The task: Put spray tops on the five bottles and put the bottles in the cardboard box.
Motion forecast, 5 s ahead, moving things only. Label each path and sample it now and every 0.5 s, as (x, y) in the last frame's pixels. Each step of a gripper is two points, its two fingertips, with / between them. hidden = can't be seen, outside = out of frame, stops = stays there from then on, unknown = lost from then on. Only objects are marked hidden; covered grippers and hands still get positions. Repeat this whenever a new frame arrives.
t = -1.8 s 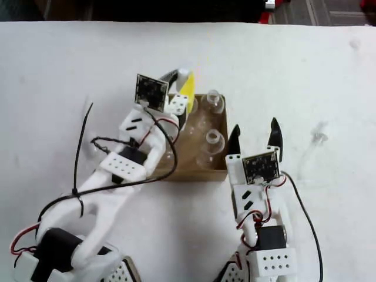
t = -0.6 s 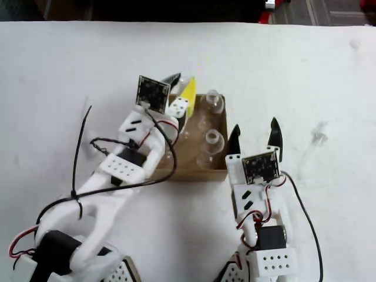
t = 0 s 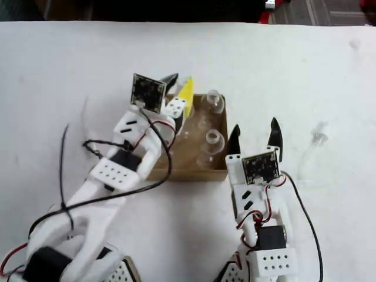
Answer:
white spray top: (90, 139) (90, 139) (90, 139) (90, 139) (90, 139) (90, 139) (90, 139) (90, 139) hidden hidden (77, 160)
left gripper: (178, 73)/(191, 76) (174, 79)/(187, 81) (130, 77)/(149, 79) (86, 76)/(110, 77) (67, 91)/(90, 92) (66, 116)/(81, 119) (66, 125)/(79, 128) (78, 113)/(96, 116) (86, 116)/(103, 120) (59, 133)/(74, 133) (43, 154)/(58, 153)

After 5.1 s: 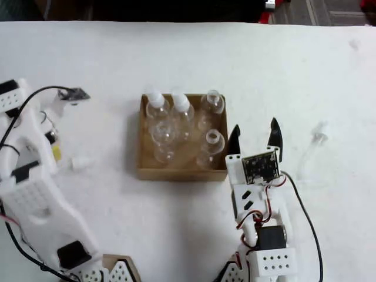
white spray top: (77, 163) hidden hidden hidden hidden hidden hidden hidden hidden hidden (175, 66)
left gripper: (43, 160)/(59, 159) (60, 151)/(83, 157) (69, 156)/(89, 168) (71, 159)/(92, 174) (72, 160)/(88, 164) (78, 150)/(90, 156) (82, 135)/(92, 141) (93, 112)/(105, 117) (124, 87)/(137, 93) (156, 61)/(169, 70) (175, 51)/(189, 60)

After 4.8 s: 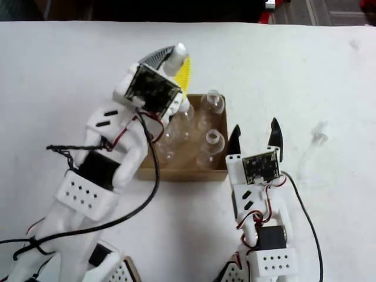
white spray top: (175, 61) (175, 73) (175, 85) (175, 96) (175, 104) (164, 106) (158, 118) (155, 121) (154, 122) (153, 124) (153, 127)
clear plastic bottle: (164, 142) (164, 142) (164, 142) (164, 142) (164, 142) (164, 142) (162, 146) (160, 148) (158, 149) stops
left gripper: (175, 46)/(189, 55) (175, 59)/(188, 68) (175, 72)/(188, 80) (174, 85)/(188, 92) (173, 93)/(186, 100) (163, 94)/(178, 101) (155, 107)/(170, 111) (152, 111)/(167, 114) (151, 112)/(165, 115) (148, 114)/(166, 118) (145, 118)/(170, 125)

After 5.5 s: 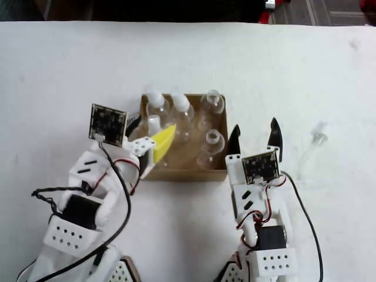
white spray top: (154, 129) (154, 129) (154, 130) (159, 130) (163, 130) (163, 130) (163, 129) (163, 129) (163, 129) (159, 127) (156, 125)
left gripper: (141, 115)/(176, 124) (141, 118)/(177, 127) (117, 111)/(142, 114) (127, 110)/(146, 113) (137, 110)/(150, 113) (137, 108)/(146, 111) (138, 107)/(145, 110) (148, 109)/(165, 115) (158, 112)/(186, 120) (155, 111)/(181, 118) (152, 112)/(179, 119)

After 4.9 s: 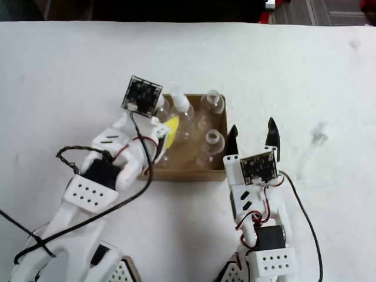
white spray top: (156, 125) (156, 129) (151, 128) (151, 128) (150, 127) (151, 125) (152, 123) (154, 121) (154, 121) (152, 120) (150, 116)
left gripper: (153, 111)/(178, 116) (148, 118)/(181, 127) (143, 120)/(164, 127) (147, 118)/(167, 123) (148, 117)/(163, 119) (147, 116)/(162, 119) (144, 116)/(164, 121) (141, 116)/(165, 122) (143, 117)/(167, 124) (147, 115)/(165, 119) (145, 111)/(160, 114)

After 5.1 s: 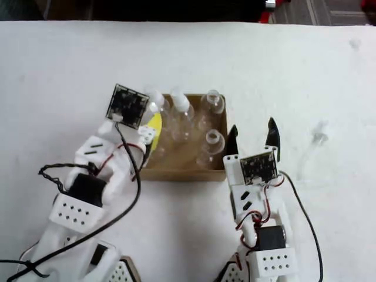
white spray top: (149, 115) (154, 115) (155, 115) (155, 113) (155, 106) (157, 106) (156, 110) (156, 113) stops
left gripper: (145, 110)/(159, 113) (144, 109)/(159, 112) (141, 109)/(167, 116) (147, 107)/(169, 115) (147, 104)/(160, 106) (148, 105)/(161, 108) (127, 105)/(149, 108) (107, 106)/(137, 109) (76, 102)/(106, 97) (78, 104)/(101, 101) (79, 105)/(89, 104)
right gripper: (234, 125)/(271, 117) (234, 125)/(271, 117) (234, 125)/(271, 117) (234, 125)/(271, 117) (234, 125)/(271, 117) (234, 125)/(271, 117) (234, 125)/(271, 117) (234, 125)/(271, 117) (243, 125)/(280, 119) (266, 120)/(307, 118) (298, 109)/(345, 114)

